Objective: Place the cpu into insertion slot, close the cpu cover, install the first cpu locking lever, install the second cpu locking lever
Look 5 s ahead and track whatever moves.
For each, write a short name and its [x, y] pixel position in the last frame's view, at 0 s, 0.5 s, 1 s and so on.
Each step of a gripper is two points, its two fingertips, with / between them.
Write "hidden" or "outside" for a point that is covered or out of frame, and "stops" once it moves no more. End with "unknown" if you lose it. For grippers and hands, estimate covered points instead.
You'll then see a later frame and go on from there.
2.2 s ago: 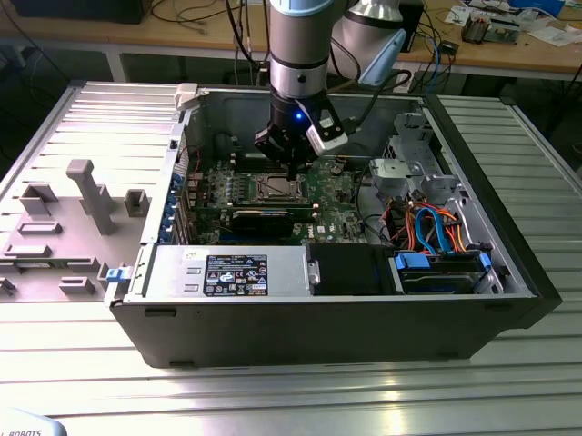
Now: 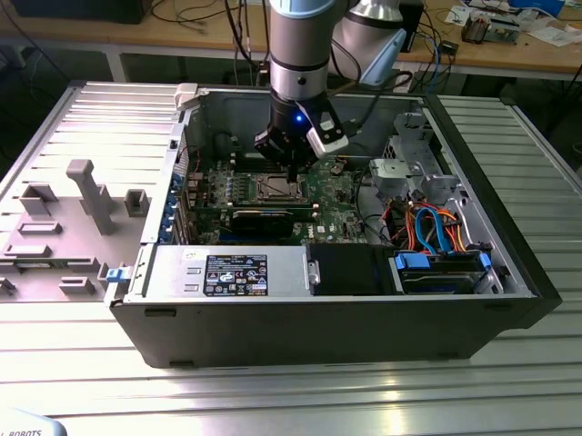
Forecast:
gripper: [293, 180]/[292, 180] [293, 179]/[293, 179] [293, 178]/[292, 178] [289, 185]/[289, 185] [279, 190]/[279, 190] [274, 191]/[274, 191] stops

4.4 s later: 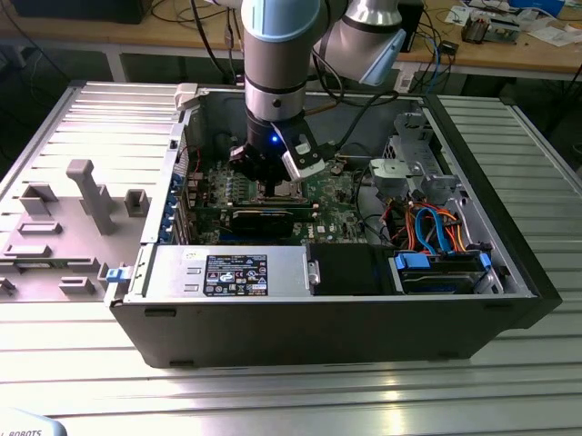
gripper: [270, 193]/[270, 193] [270, 193]/[270, 193] [266, 193]/[266, 193] [262, 195]/[262, 195] [262, 194]/[262, 194] [262, 195]/[261, 195] [261, 197]/[261, 197] [260, 198]/[260, 198] stops

